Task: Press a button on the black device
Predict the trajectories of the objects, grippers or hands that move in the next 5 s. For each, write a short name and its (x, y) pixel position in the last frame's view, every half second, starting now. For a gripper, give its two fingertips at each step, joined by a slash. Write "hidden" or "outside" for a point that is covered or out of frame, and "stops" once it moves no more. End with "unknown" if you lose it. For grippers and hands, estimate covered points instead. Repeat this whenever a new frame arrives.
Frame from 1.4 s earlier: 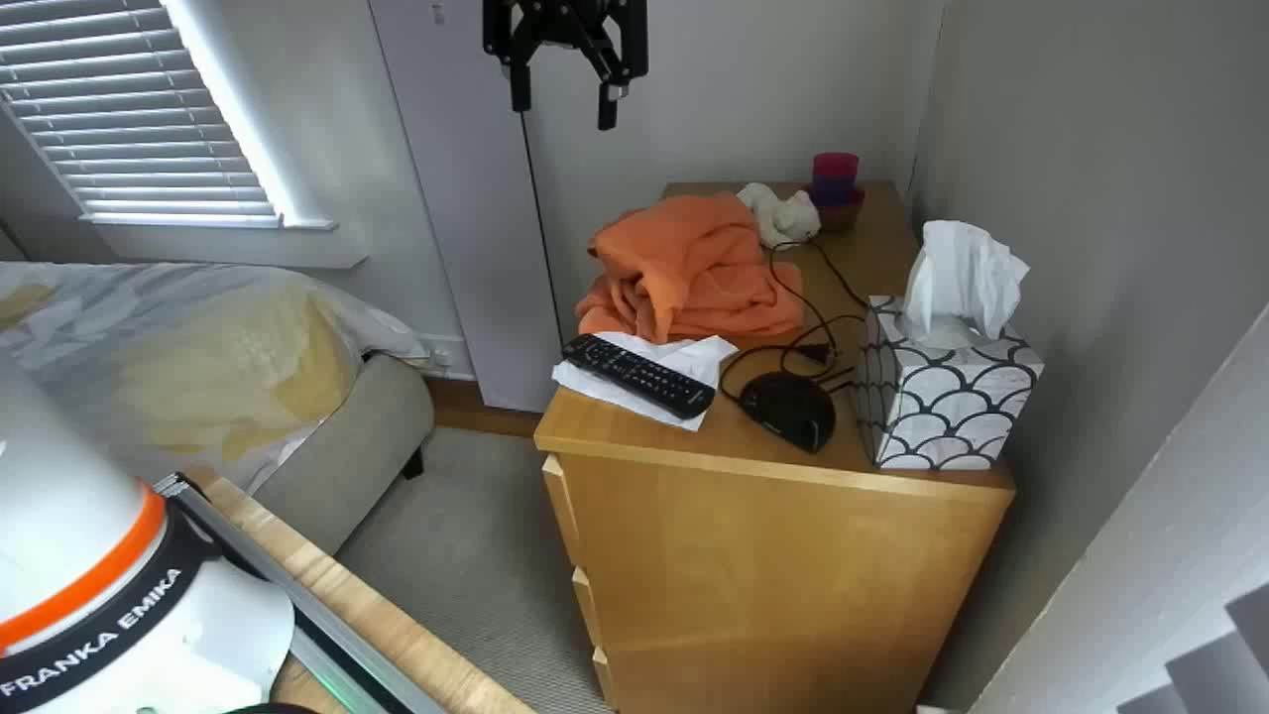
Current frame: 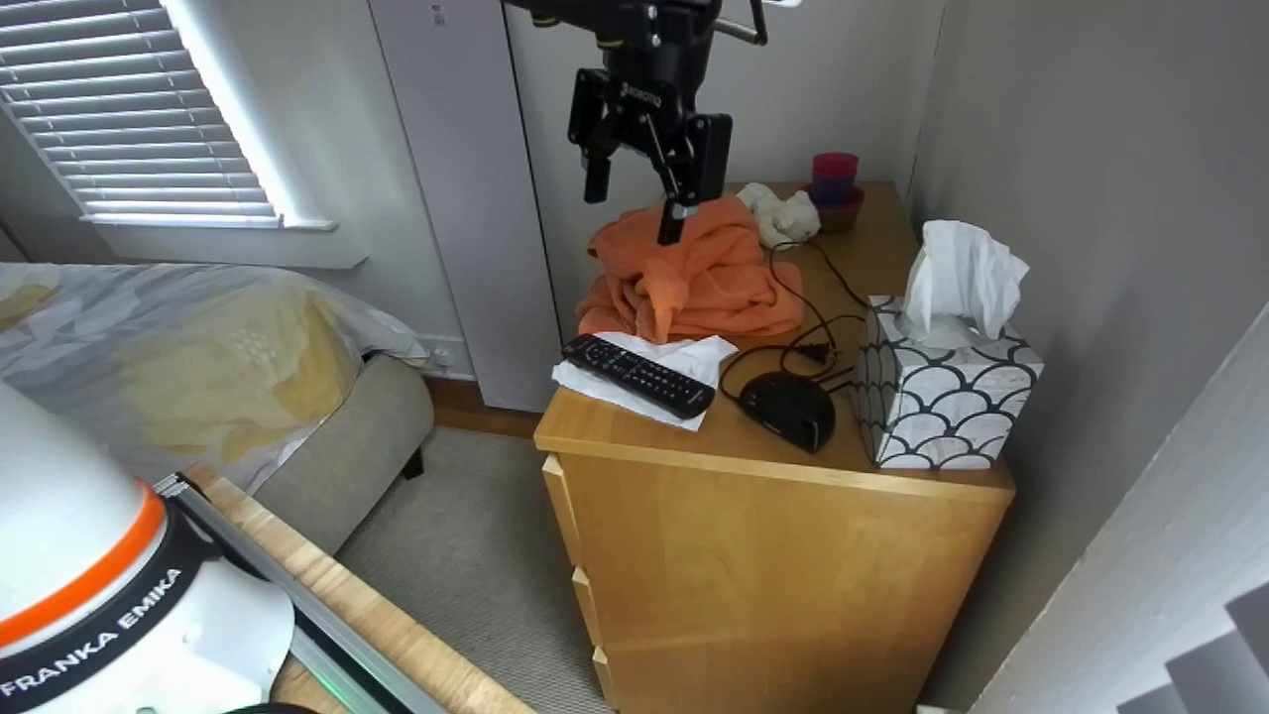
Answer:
gripper: (669, 243)/(599, 206) (715, 301)/(680, 279) (752, 331)/(751, 330) (763, 364)/(762, 364) (771, 368)/(771, 368) (792, 356)/(792, 356) (807, 368)/(807, 368) (806, 380)/(805, 380) stops

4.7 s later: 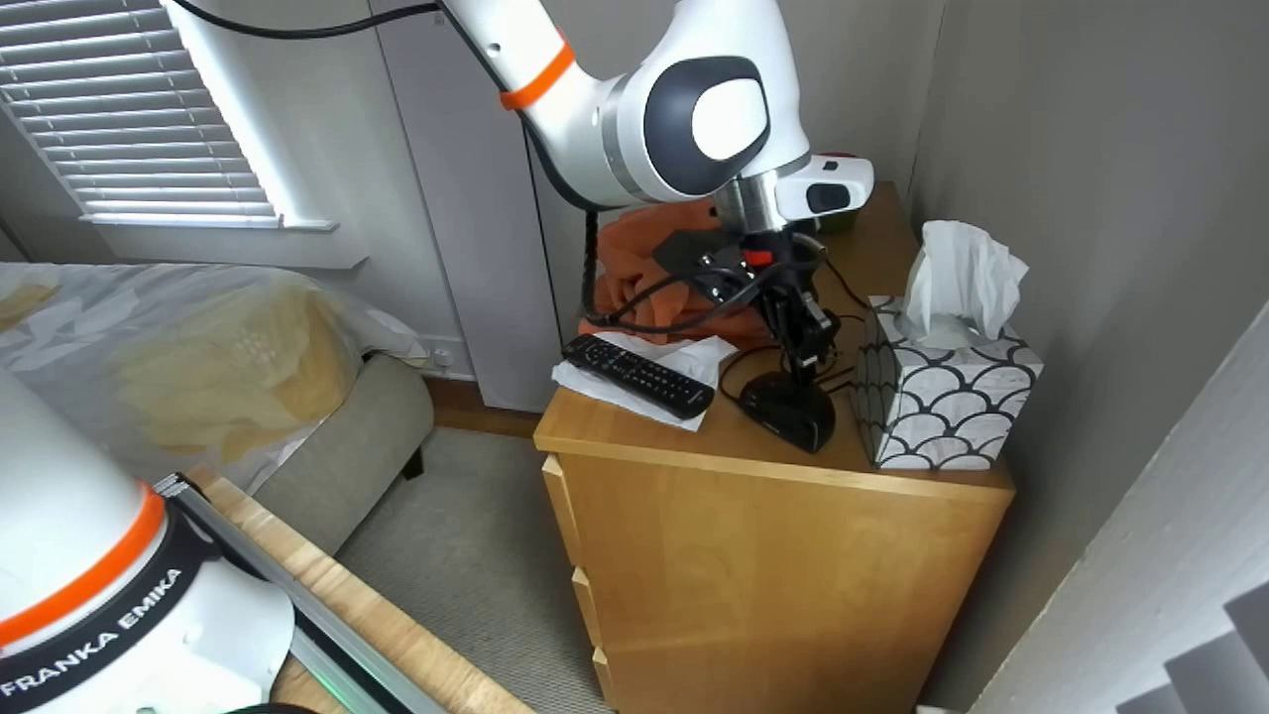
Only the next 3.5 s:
gripper: (807, 379)/(807, 379) (805, 383)/(805, 382) (805, 383)/(805, 382) (809, 386)/(808, 386) (811, 385)/(811, 385) (815, 384)/(814, 383) (825, 367)/(824, 367) (798, 326)/(779, 317)

